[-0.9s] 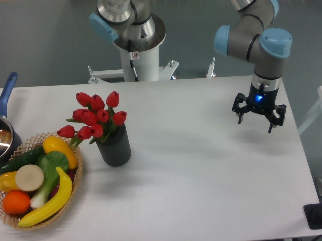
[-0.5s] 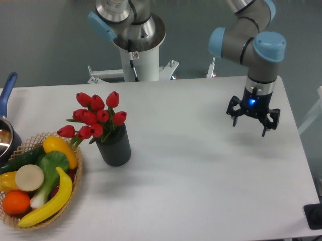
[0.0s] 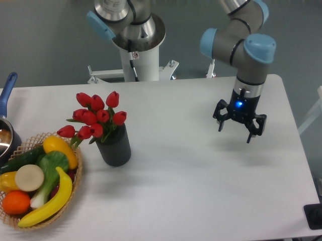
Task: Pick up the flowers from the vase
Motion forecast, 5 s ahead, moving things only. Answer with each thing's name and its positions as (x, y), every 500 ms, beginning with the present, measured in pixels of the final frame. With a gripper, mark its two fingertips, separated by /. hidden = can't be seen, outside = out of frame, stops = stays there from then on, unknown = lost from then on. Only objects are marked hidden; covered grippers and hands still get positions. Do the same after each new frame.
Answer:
red tulip bouquet: (95, 120) (95, 120) (95, 120) (91, 122) (93, 120) (94, 121) (92, 112) (92, 97) (102, 81) (138, 73) (187, 92)
gripper: (247, 141)/(221, 131) (225, 145)/(198, 134) (163, 133)/(139, 116) (129, 134)/(108, 114) (112, 135)/(93, 113) (102, 130)/(98, 125) (96, 118)/(96, 118) (95, 106)/(95, 106) (102, 92)/(102, 92) (136, 84)/(136, 84) (204, 94)/(204, 94)

